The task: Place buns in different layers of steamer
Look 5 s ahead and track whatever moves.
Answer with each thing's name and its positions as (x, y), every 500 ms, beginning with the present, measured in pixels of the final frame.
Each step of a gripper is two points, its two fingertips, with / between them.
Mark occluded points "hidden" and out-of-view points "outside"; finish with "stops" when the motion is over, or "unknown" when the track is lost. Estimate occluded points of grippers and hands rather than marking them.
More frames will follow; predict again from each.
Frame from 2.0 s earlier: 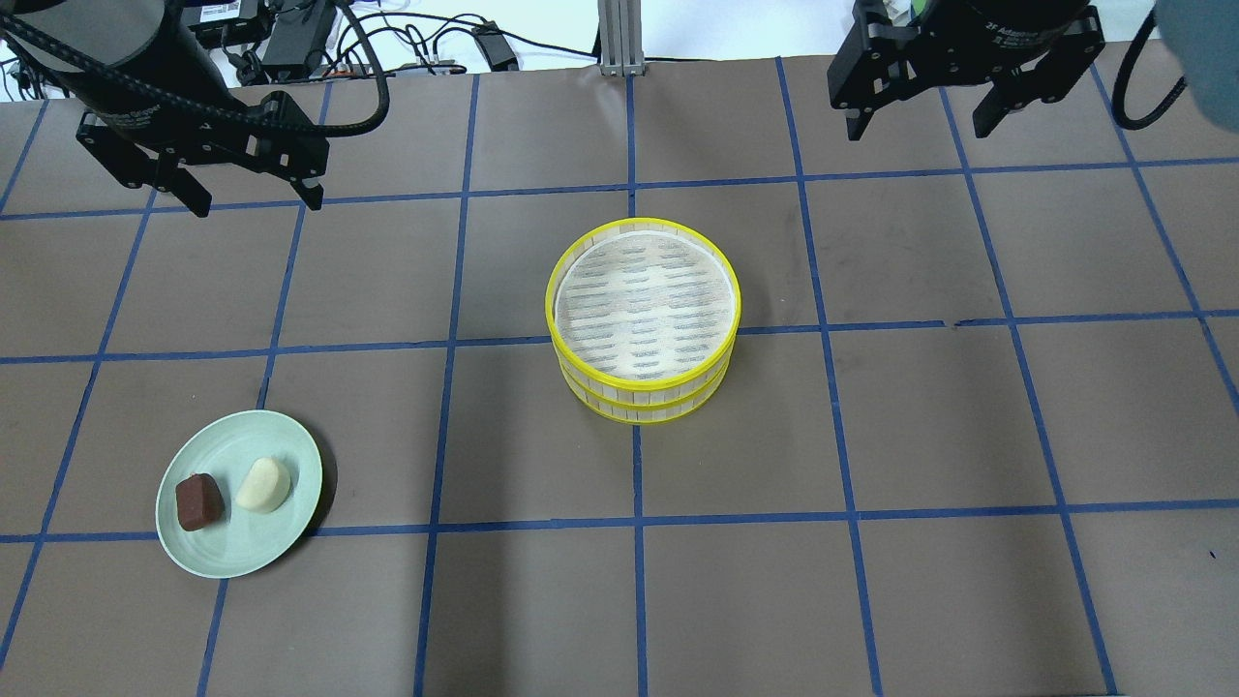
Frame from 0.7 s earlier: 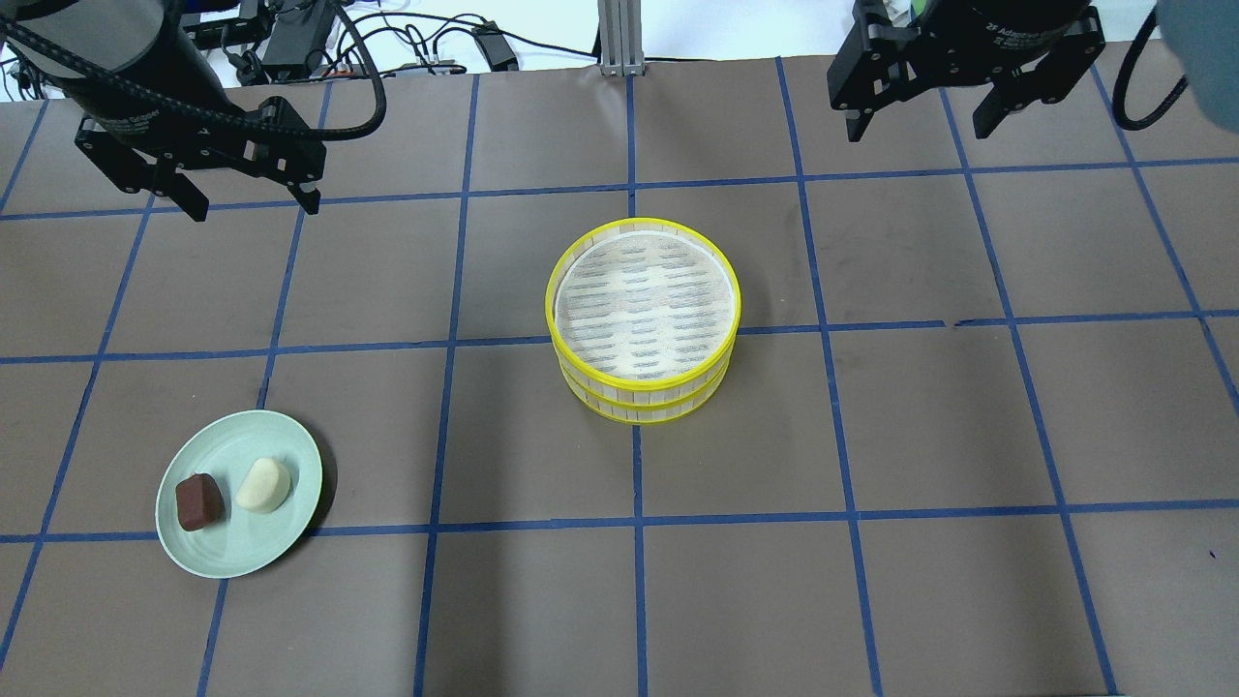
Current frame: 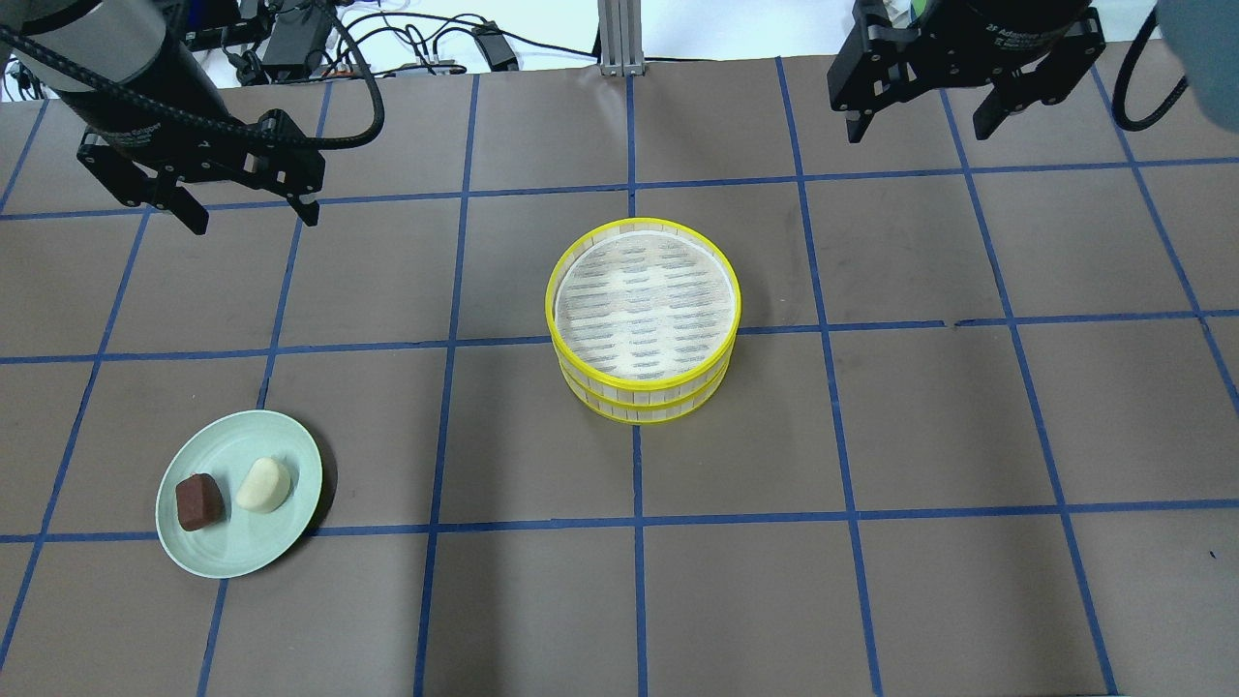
yellow-rimmed steamer layer: (643, 310) (643, 310) (643, 310) (643, 310) (643, 310) (643, 310) (643, 310) (643, 310) (649, 303) (679, 293) (741, 293)
robot's left gripper: (210, 226)/(312, 218) (207, 228)/(308, 220) (197, 232)/(298, 224) (184, 257)/(284, 246) (162, 284)/(257, 275) (152, 347)/(231, 346) (184, 418)/(252, 421) (216, 447)/(279, 449) (235, 462)/(294, 465) (228, 480)/(280, 485) (243, 480)/(291, 483)
robot's right gripper: (857, 130)/(974, 129) (857, 131)/(974, 130) (858, 132)/(974, 131) (858, 133)/(974, 132) (845, 168)/(956, 167) (753, 208)/(844, 203) (712, 265)/(782, 260) (723, 295)/(766, 292) (744, 294)/(752, 293) (782, 272)/(789, 271) (892, 269)/(901, 268)

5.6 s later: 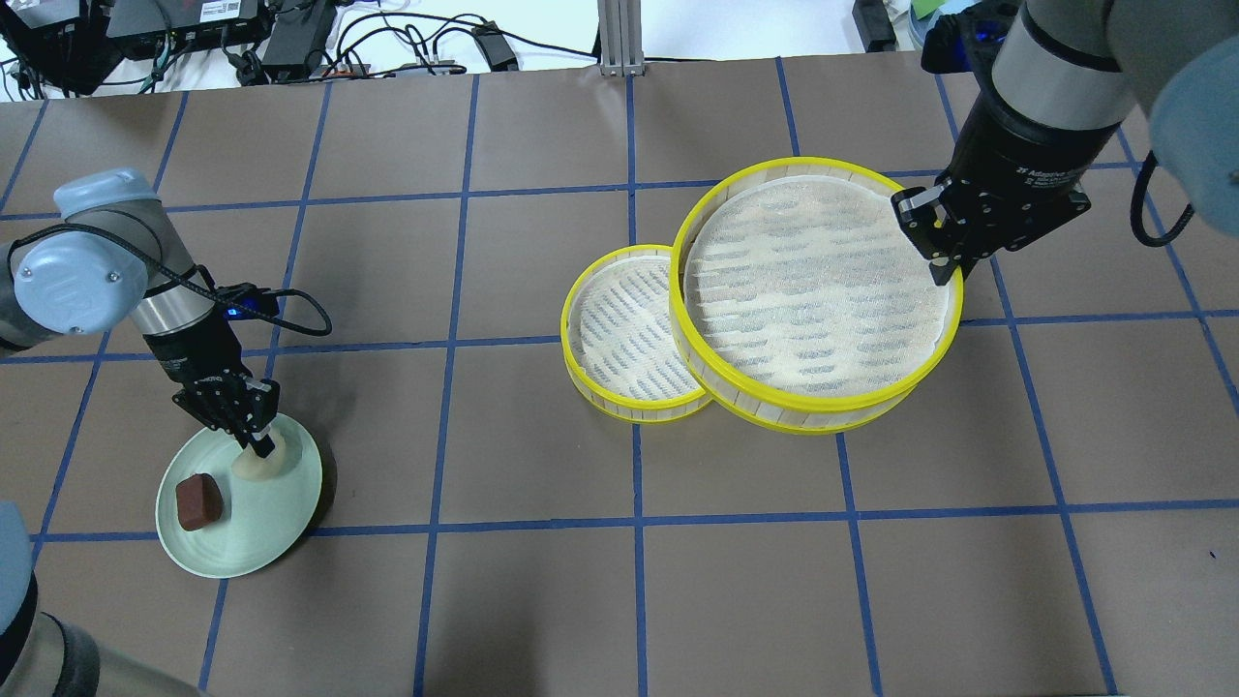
yellow-rimmed steamer layer: (817, 294) (817, 296) (817, 296) (817, 297) (817, 298) (817, 298) (817, 298) (817, 298) (804, 275) (739, 259) (670, 271)
white bun: (261, 455) (271, 378) (339, 302) (448, 264) (542, 254) (591, 256) (617, 258) (619, 296) (600, 312) hidden hidden
robot's left gripper: (258, 452)/(267, 452) (250, 376)/(258, 375) (331, 302)/(337, 300) (449, 260)/(454, 257) (548, 253)/(553, 249) (593, 259)/(597, 255) (608, 281)/(625, 267) (582, 282)/(637, 232) (538, 265)/(596, 219) (385, 245)/(455, 212) (232, 270)/(318, 252)
robot's right gripper: (940, 275)/(949, 275) (941, 276)/(950, 275) (940, 276)/(950, 276) (940, 277)/(949, 276) (940, 279)/(949, 278) (940, 279)/(949, 278) (940, 279)/(949, 278) (940, 279)/(949, 278) (931, 267)/(940, 267) (850, 237)/(858, 237) (763, 266)/(770, 266)

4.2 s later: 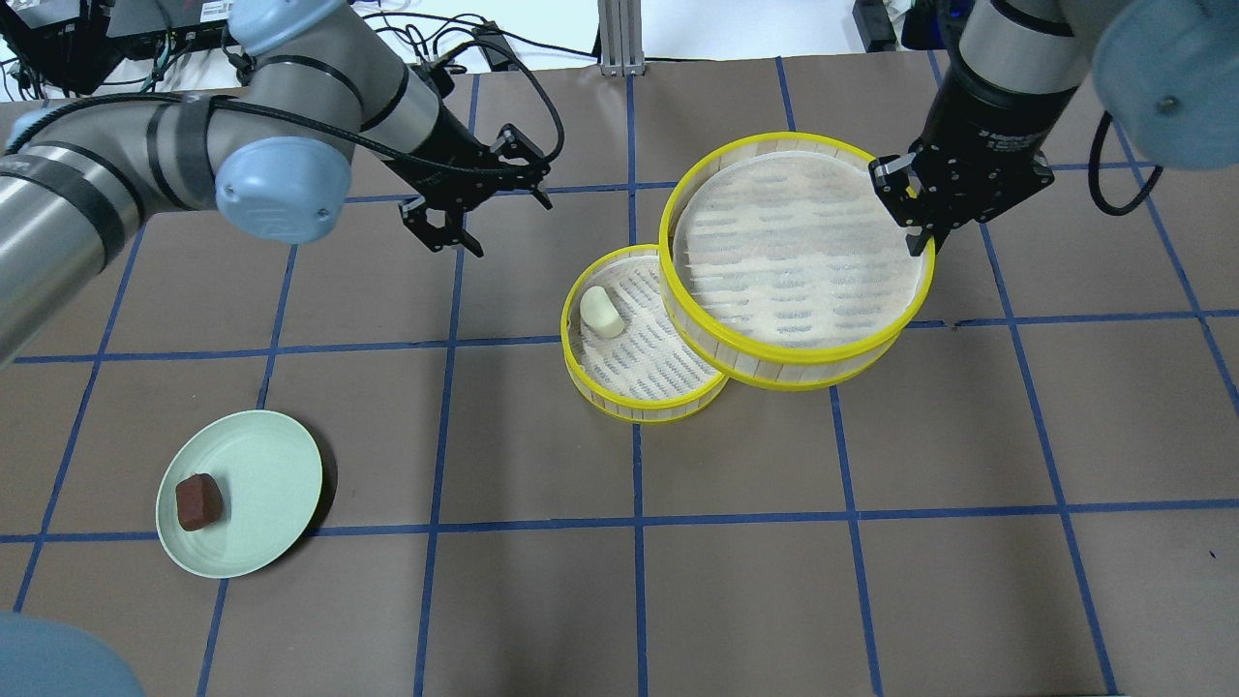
yellow-rimmed steamer layer: (796, 261) (697, 258) (656, 283) (654, 291) (652, 296) (650, 301) stops
robot's left gripper: (483, 251)/(545, 207) (318, 252)/(396, 227) (183, 296)/(270, 278) (132, 386)/(214, 363) (133, 427)/(209, 407) (104, 440)/(183, 422) (94, 442)/(173, 422) (95, 443)/(174, 424) (97, 440)/(175, 421) (124, 457)/(199, 432) (144, 472)/(214, 446)
robot's right gripper: (915, 248)/(923, 248) (800, 247)/(807, 247) (755, 274)/(761, 274) (749, 287)/(756, 287) (747, 288)/(753, 288) (744, 292)/(751, 292) (742, 304)/(749, 304) (734, 295)/(763, 295) (729, 235)/(820, 235) (754, 201)/(866, 202) (761, 185)/(874, 188)

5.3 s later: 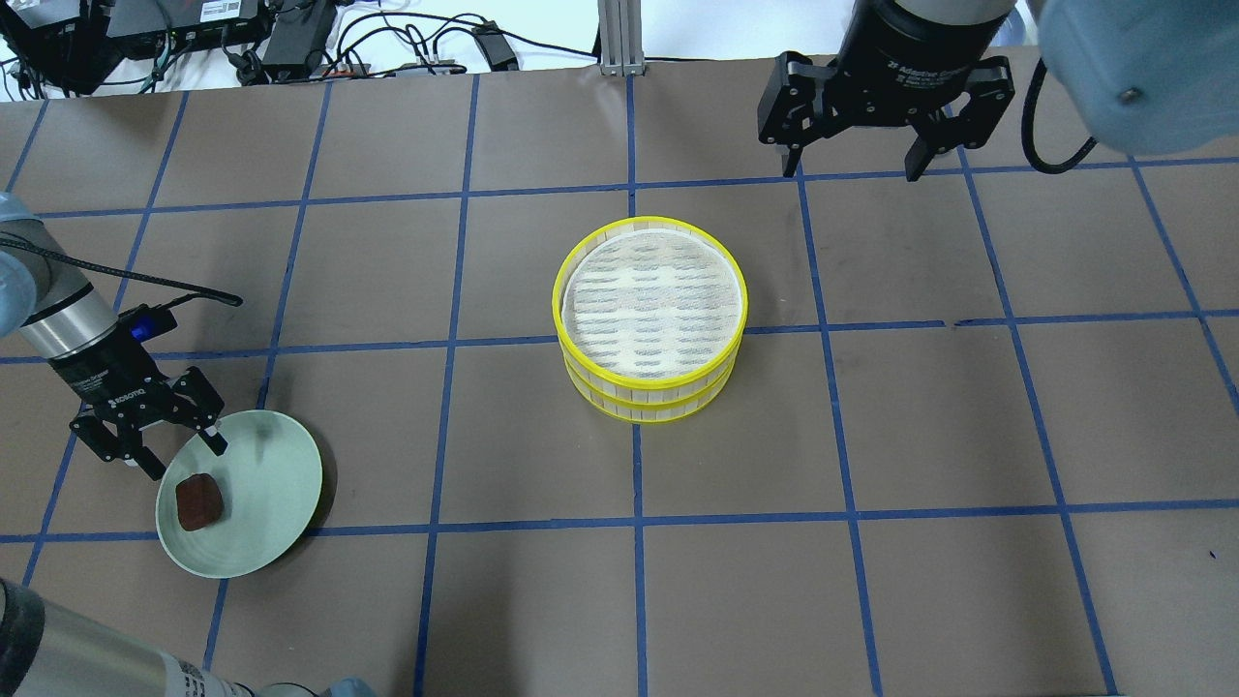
brown bun: (197, 501) (197, 501) (198, 501) (199, 499) (208, 451) (255, 352) (385, 265) (536, 225) (617, 250) (649, 265) (659, 265)
robot's left gripper: (160, 474)/(223, 450) (172, 487)/(223, 466) (170, 499)/(225, 477) (186, 498)/(216, 486) (178, 458)/(190, 453) (238, 346)/(246, 341) (368, 253)/(375, 246) (526, 209)/(532, 201) (619, 233)/(625, 226) (621, 259)/(661, 213) (551, 220)/(610, 163)

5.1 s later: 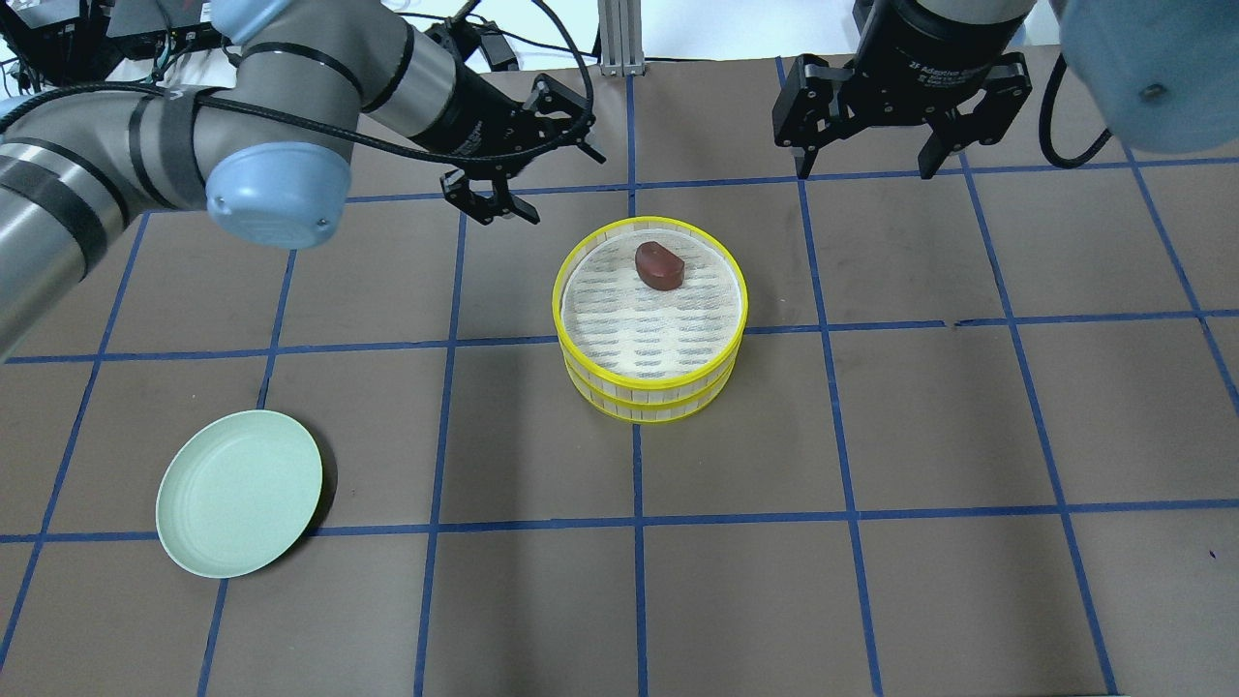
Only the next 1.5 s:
robot's left gripper: (536, 215)/(595, 160) (347, 216)/(427, 189) (241, 233)/(341, 214) (212, 248)/(318, 233)

